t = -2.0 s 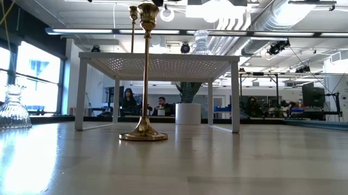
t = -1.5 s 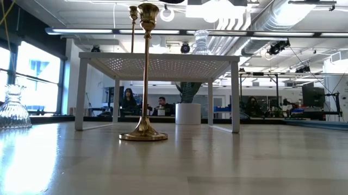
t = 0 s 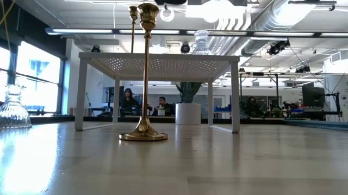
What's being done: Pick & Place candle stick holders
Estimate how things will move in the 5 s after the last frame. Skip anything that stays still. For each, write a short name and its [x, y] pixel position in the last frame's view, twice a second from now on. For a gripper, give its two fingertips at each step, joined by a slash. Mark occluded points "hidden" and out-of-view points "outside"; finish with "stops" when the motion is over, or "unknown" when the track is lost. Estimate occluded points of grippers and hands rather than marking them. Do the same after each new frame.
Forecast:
brass candlestick holder: [173, 0] hidden hidden [110, 2] [119, 13] [127, 21] [129, 23] [131, 25] stops
robot's left gripper: outside outside outside outside [133, 18]/[134, 18] [138, 30]/[138, 30] [140, 36]/[140, 36] [141, 42]/[141, 42] [141, 44]/[141, 44] [141, 45]/[141, 45] [139, 53]/[140, 53]

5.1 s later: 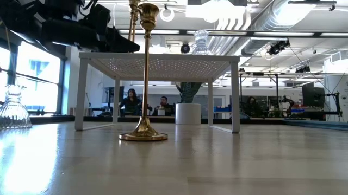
brass candlestick holder: [131, 27] [130, 27] [129, 28] [129, 28] [129, 28] [129, 28] [129, 28] [120, 28] stops
robot's left gripper: [139, 53]/[139, 53] [139, 55]/[139, 55] [138, 59]/[138, 59] [138, 58]/[139, 57] [139, 54]/[139, 53] [138, 57]/[139, 53] [133, 46]/[134, 42] [113, 42]/[115, 38] [109, 43]/[110, 38] [64, 41]/[58, 35] [24, 67]/[21, 63]

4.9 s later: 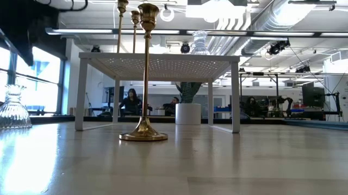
ribbed clear glass candle holder: [12, 108] [12, 108] [14, 108] [15, 108] [14, 107] [2, 99] [5, 54] [8, 10] [80, 3] [133, 0] [166, 12]
robot's left gripper: [32, 62]/[29, 56] [13, 79]/[8, 80] [13, 82]/[9, 83] [17, 90]/[12, 91] [19, 91]/[18, 92] [2, 79]/[1, 79] outside outside outside outside outside

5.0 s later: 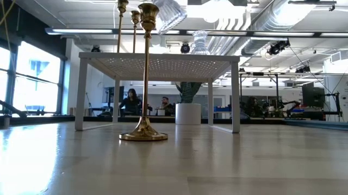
ribbed clear glass candle holder: [166, 12] [177, 6] [181, 5] [182, 11] [185, 21] [199, 14] [217, 13] [237, 14] [248, 18] [227, 30] [215, 36]
robot's left gripper: outside outside outside outside outside outside outside outside [94, 5]/[91, 6] stops
robot's right gripper: outside outside outside/[162, 3] outside/[161, 3] [163, 12]/[165, 15] [173, 3]/[175, 6] outside outside outside/[234, 6] [218, 18]/[215, 24] [204, 24]/[202, 29]

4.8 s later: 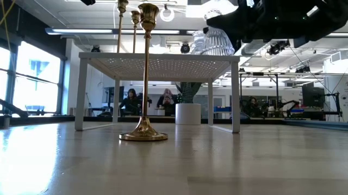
ribbed clear glass candle holder: [216, 35] [213, 38] stops
robot's right gripper: [207, 24]/[204, 29] [202, 30]/[201, 35] [202, 32]/[201, 37] [202, 31]/[200, 40] [203, 24]/[200, 33] [205, 6]/[201, 15] [202, 20]/[200, 28] [202, 23]/[200, 30] [202, 24]/[200, 32] [201, 25]/[200, 33] [202, 30]/[200, 37]

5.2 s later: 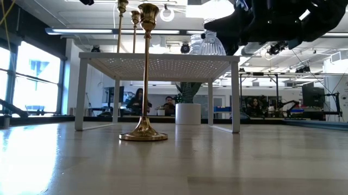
tall brass candlestick holder: [145, 73] [145, 73] [145, 73] [145, 73] [145, 73] [145, 73] [145, 73] [145, 73] [142, 55] [138, 32] [136, 19]
robot's left gripper: [93, 5]/[90, 5] [92, 5]/[89, 5] [93, 5]/[90, 4] [93, 5]/[90, 4] [93, 14]/[91, 9] [112, 53]/[113, 51] [131, 68]/[132, 65] [149, 53]/[150, 48] [160, 65]/[161, 63] [159, 57]/[159, 56] outside
robot's right gripper: [203, 27]/[200, 35] [210, 26]/[207, 34] [215, 27]/[212, 35] [232, 31]/[227, 39] [255, 27]/[245, 37] [265, 20]/[253, 32] stops

